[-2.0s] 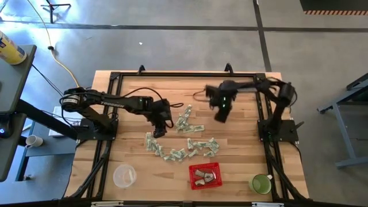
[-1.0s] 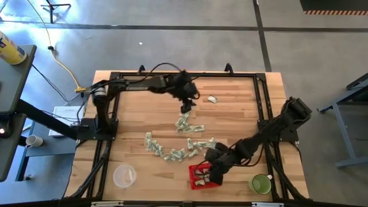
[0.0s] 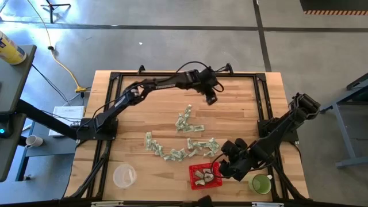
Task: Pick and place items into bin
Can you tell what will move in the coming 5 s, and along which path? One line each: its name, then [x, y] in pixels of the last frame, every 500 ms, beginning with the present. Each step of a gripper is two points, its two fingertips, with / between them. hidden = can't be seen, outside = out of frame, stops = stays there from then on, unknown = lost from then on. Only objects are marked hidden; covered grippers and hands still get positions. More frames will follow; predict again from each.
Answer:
small white packet: hidden [212, 99] [212, 99] [211, 99] hidden [211, 99] [210, 99] hidden [209, 174] stops
pale green packet: [148, 137] [148, 137] [148, 137] [148, 137] hidden hidden hidden [167, 138] hidden hidden hidden
robot's left gripper: [212, 91]/[215, 96] [198, 104]/[198, 105] [167, 122]/[168, 126] [143, 133]/[150, 136] [144, 136]/[151, 138] [147, 133]/[147, 133] [165, 128]/[165, 128] [163, 131]/[165, 132] [163, 131]/[164, 132] [161, 135]/[167, 139] [163, 136]/[166, 139]
robot's right gripper: [220, 162]/[225, 154] [221, 139]/[228, 133] [213, 122]/[218, 116] [212, 106]/[218, 101] [212, 99]/[217, 94] [212, 103]/[216, 97] [214, 103]/[215, 102] [213, 126]/[213, 126] [211, 175]/[211, 175] [213, 179]/[216, 169] [225, 175]/[230, 164]

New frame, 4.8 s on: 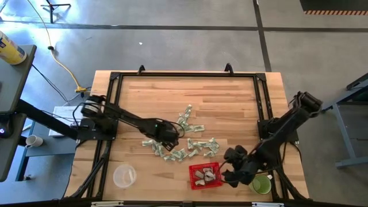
pale green packet: [147, 143] [147, 143] [147, 143] [147, 143] hidden hidden hidden [195, 161] [199, 180] stops
robot's left gripper: [162, 135]/[167, 140] [173, 142]/[174, 143] [202, 172]/[202, 172] [180, 160]/[183, 169] [143, 140]/[145, 149] [144, 141]/[146, 149] [155, 145]/[155, 146] [193, 166]/[193, 166] [196, 178]/[197, 184] [182, 151]/[183, 161] [178, 146]/[178, 157]
robot's right gripper: [222, 174]/[226, 163] [233, 178]/[237, 167] [237, 173]/[241, 162] [232, 165]/[238, 154] [227, 156]/[232, 145] [224, 150]/[229, 140] [227, 154]/[232, 143] [235, 161]/[240, 150] [233, 171]/[238, 161] [225, 146]/[233, 138] [217, 143]/[225, 136]

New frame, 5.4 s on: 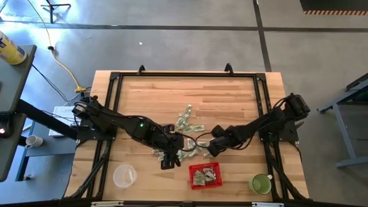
pale green packet: hidden hidden [210, 167] [206, 176] [204, 179] stops
pale green packet: [181, 127] [181, 127] [181, 127] [181, 127] hidden [185, 127] hidden hidden hidden [200, 182] [200, 182]
robot's left gripper: [178, 145]/[179, 156] [179, 144]/[179, 155] [179, 143]/[180, 154] [171, 132]/[174, 143] [175, 124]/[181, 130] [176, 128]/[180, 132] [177, 139]/[178, 139] [198, 172]/[199, 172] [197, 183]/[199, 187] [178, 158]/[181, 167] [173, 151]/[175, 161]
robot's right gripper: [213, 145]/[220, 138] [215, 142]/[215, 142] [211, 169]/[211, 169] [210, 183]/[211, 178] [217, 164]/[219, 159] [217, 157]/[220, 152] [217, 156]/[220, 150] [219, 149]/[222, 143] [224, 155]/[227, 149] [219, 150]/[222, 143] [215, 145]/[218, 141]

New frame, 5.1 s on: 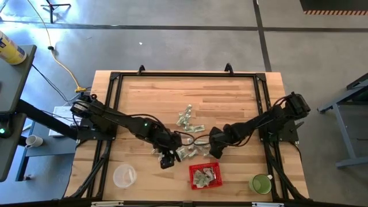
pale green packet: hidden [209, 155] [207, 174] stops
pale green packet: [181, 121] [181, 121] [181, 121] hidden [186, 120] [194, 153] [198, 174] hidden [198, 175] stops
robot's left gripper: [174, 150]/[175, 160] [174, 137]/[176, 146] [175, 114]/[181, 120] [178, 120]/[183, 125] [180, 126]/[180, 126] [188, 159]/[188, 159] [203, 183]/[203, 184] [184, 161]/[186, 170] [178, 111]/[181, 116] [181, 111]/[186, 113] [177, 114]/[183, 116]
robot's right gripper: [217, 143]/[218, 141] [213, 156]/[213, 156] [211, 178]/[212, 174] [213, 169]/[218, 159] [217, 164]/[221, 155] [219, 166]/[223, 156] [223, 162]/[228, 152] [224, 160]/[229, 150] [218, 143]/[225, 134] [216, 135]/[223, 128] [217, 139]/[224, 131]

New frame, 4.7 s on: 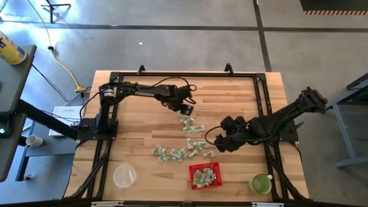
pale green packet: [181, 118] hidden hidden [201, 172] [201, 175] stops
pale green packet: [199, 128] [199, 128] [199, 128] [199, 128] [199, 128] [199, 128] [199, 128] [199, 128] [200, 129] [205, 144] [206, 166]
robot's left gripper: [179, 109]/[185, 112] [176, 116]/[182, 119] [179, 126]/[180, 126] [201, 167]/[201, 168] [200, 177]/[201, 181] [176, 164]/[180, 177] [156, 142]/[161, 151] [153, 131]/[157, 136] [154, 128]/[157, 133] [159, 127]/[162, 131] [155, 142]/[159, 146]
robot's right gripper: [216, 136]/[223, 129] [217, 139]/[224, 131] [220, 154]/[226, 145] [228, 172]/[233, 163] [227, 180]/[231, 170] [216, 155]/[221, 146] [204, 132]/[205, 122] [200, 135]/[200, 125] [201, 130]/[202, 126] [207, 145]/[207, 145] [208, 178]/[208, 176]

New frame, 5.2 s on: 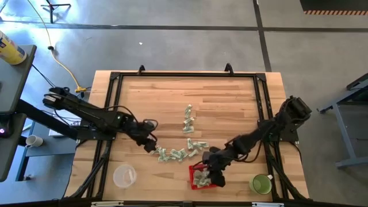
pale green packet: [156, 150] hidden hidden hidden hidden hidden [204, 178] stops
pale green packet: hidden [209, 154] [209, 154] hidden hidden [209, 154] [209, 154] [209, 154] hidden hidden [206, 171]
robot's left gripper: [151, 146]/[156, 150] [150, 151]/[155, 156] [156, 142]/[160, 146] [163, 144]/[163, 145] [198, 150]/[199, 150] [204, 172]/[205, 175] [185, 160]/[188, 170] [160, 151]/[164, 158] [153, 141]/[157, 147] [156, 141]/[160, 148] [164, 151]/[168, 157]
robot's right gripper: [207, 178]/[207, 172] [218, 172]/[219, 162] [218, 168]/[220, 158] [223, 158]/[226, 152] [231, 147]/[233, 142] [236, 153]/[237, 148] [225, 156]/[227, 149] [212, 155]/[211, 147] [209, 156]/[209, 149] [210, 153]/[210, 152] [210, 175]/[210, 174]

